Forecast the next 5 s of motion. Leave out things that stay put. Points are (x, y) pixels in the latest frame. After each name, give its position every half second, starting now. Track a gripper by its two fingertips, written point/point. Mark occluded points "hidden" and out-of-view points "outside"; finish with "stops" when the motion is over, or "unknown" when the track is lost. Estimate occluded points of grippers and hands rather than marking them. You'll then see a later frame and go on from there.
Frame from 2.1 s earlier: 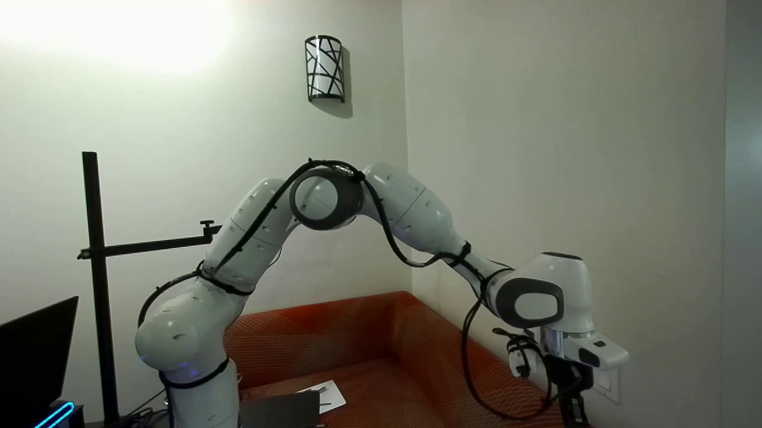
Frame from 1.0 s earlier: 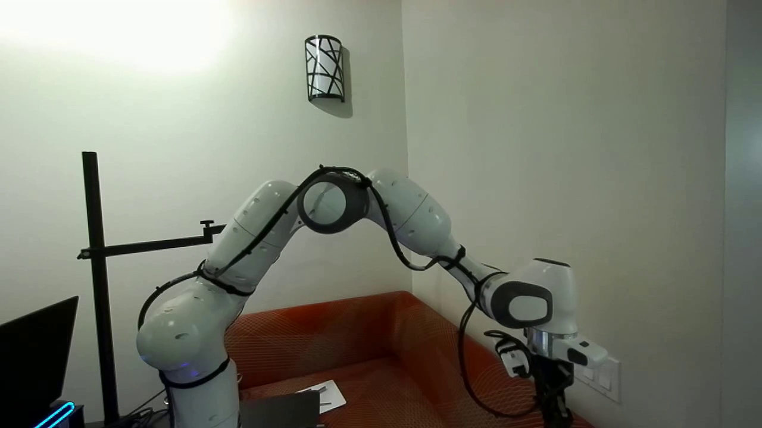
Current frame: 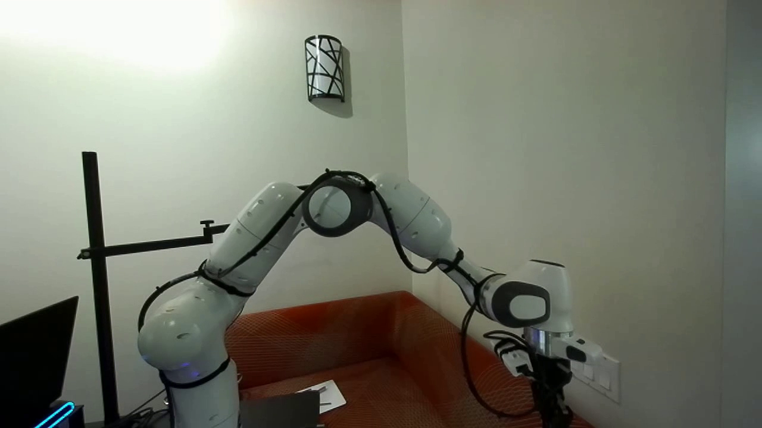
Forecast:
gripper: outside outside outside outside outside outside outside outside (593, 423)/(567, 398) (575, 387)/(558, 366) (512, 371)/(504, 353)

